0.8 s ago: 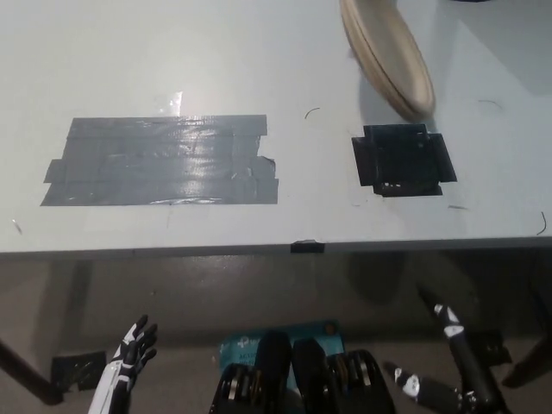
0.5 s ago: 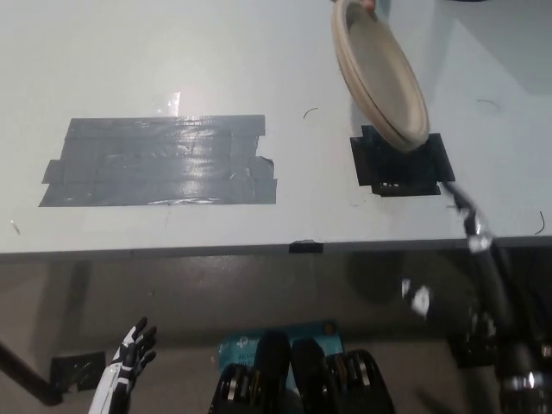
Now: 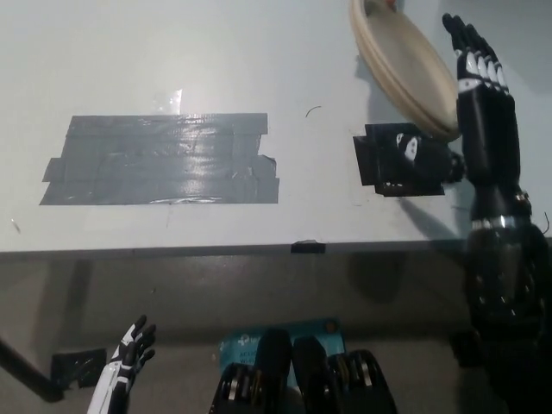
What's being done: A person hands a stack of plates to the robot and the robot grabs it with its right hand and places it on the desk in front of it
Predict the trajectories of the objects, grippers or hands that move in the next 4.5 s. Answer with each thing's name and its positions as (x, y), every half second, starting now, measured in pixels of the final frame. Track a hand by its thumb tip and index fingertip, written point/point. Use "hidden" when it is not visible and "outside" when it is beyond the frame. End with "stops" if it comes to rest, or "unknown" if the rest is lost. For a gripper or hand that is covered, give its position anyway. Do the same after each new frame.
stack of beige plates: (407, 62) (406, 44) (403, 46) (419, 33) (465, 16) (434, 105) (426, 125) (407, 124) (396, 127) (393, 132)
right robot hand: (385, 138)/(447, 16) (386, 111)/(424, 6) (407, 99)/(411, 46) (411, 60)/(439, 26) (434, 28)/(471, 6) (420, 122)/(441, 98) (414, 148)/(423, 128) (398, 162)/(400, 95) (401, 170)/(399, 81) (407, 190)/(405, 94)
human hand: (392, 8)/(362, 3) outside outside (362, 3)/(360, 30) outside outside outside outside outside outside

